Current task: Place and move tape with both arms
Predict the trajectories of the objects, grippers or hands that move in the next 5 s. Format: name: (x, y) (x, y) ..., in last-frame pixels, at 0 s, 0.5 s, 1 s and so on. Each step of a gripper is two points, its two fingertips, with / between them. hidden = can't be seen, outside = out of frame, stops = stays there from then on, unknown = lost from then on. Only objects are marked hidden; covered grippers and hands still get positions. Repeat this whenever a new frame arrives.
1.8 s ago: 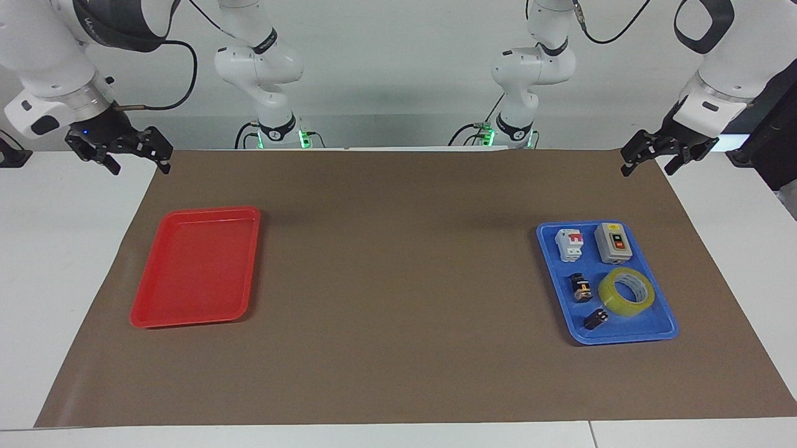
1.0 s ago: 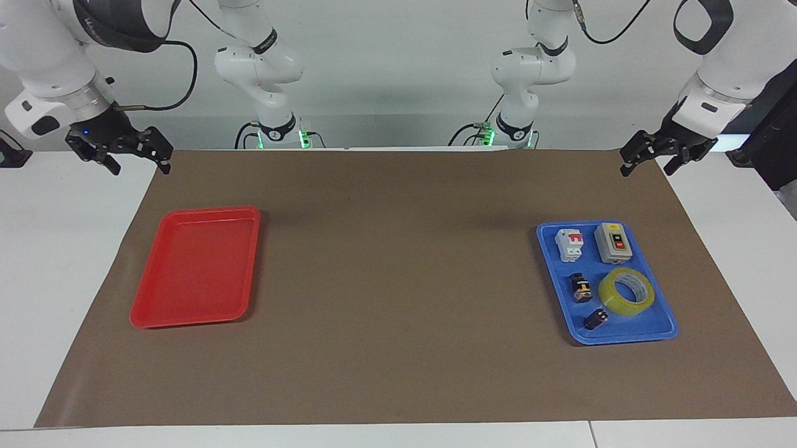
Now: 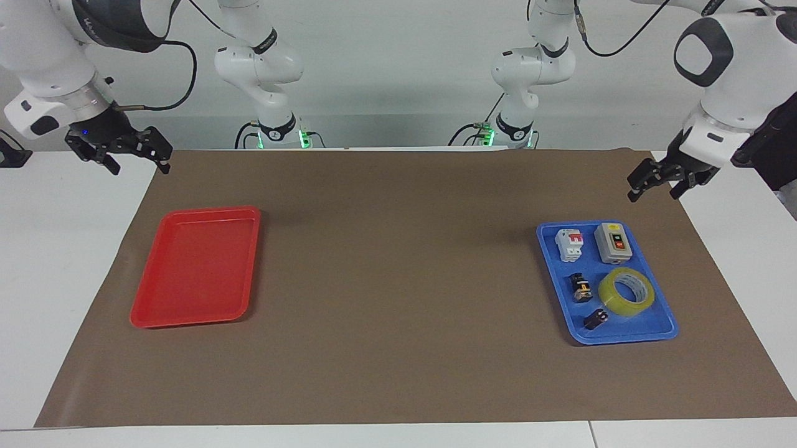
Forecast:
yellow tape roll: (626, 291) (626, 291) (626, 291) (626, 291) (627, 290) (628, 287) (611, 272) (497, 268) (412, 254) (392, 258) (389, 259)
robot's left gripper: (635, 198)/(674, 195) (642, 265)/(675, 256) (633, 279)/(653, 261) (628, 286)/(645, 268) (622, 287)/(637, 273) (635, 283)/(639, 279) (633, 270)/(640, 267) (502, 270)/(510, 269) (423, 255)/(431, 253) (401, 262)/(409, 260) (395, 259)/(422, 254)

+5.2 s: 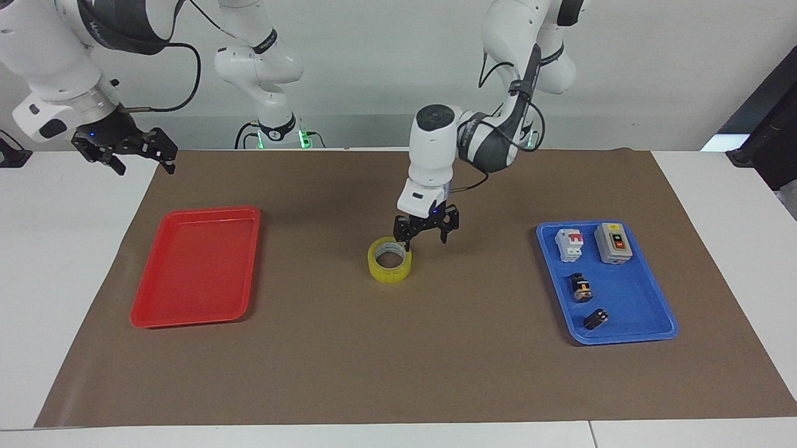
yellow tape roll: (390, 259) (390, 259) (390, 259) (390, 259) (390, 259) (390, 259) (389, 259) (372, 261) (271, 253) (207, 247) (204, 251)
robot's left gripper: (409, 251)/(442, 243) (508, 227)/(544, 219) (598, 201)/(635, 195) (618, 182)/(657, 178) (615, 182)/(653, 178) (623, 180)/(661, 178) stops
robot's right gripper: (125, 172)/(171, 170) (207, 187)/(253, 187) (317, 234)/(358, 237) (326, 256)/(363, 259) (345, 257)/(380, 258) (351, 256)/(384, 256) (357, 261)/(378, 260) (358, 260)/(366, 260) (242, 255)/(251, 254) (174, 251)/(183, 250) (180, 256)/(188, 255)

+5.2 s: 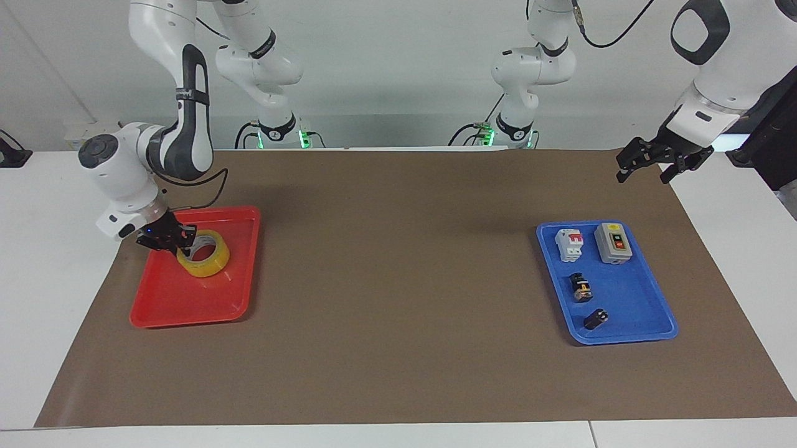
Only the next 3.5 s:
robot's right gripper: (179, 255)/(187, 254) (152, 247)/(187, 242) (102, 188)/(149, 182) (109, 157)/(155, 155) (117, 161)/(164, 160) (122, 165)/(169, 164) stops

